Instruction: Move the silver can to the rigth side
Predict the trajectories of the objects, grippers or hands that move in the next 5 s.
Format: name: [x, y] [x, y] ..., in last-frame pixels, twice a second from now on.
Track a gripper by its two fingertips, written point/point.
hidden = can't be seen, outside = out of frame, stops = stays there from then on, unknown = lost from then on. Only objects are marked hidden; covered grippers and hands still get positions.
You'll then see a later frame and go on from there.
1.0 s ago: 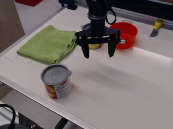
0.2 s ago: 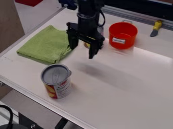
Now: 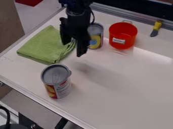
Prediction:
silver can with red and white label: [57, 81] [57, 81] [57, 81] [61, 84] [65, 86] [70, 89] [88, 92] [104, 94] [122, 98] [128, 99] [131, 99]
black robot gripper: [64, 44]/[79, 57] [54, 46]/[55, 60] [31, 52]/[25, 67] [41, 61]/[33, 77] [50, 70]/[40, 86] [60, 80]/[48, 95] [75, 85]/[66, 101] [88, 88]/[82, 105] [104, 93]/[102, 110] [109, 95]/[110, 113] [107, 90]/[109, 108]

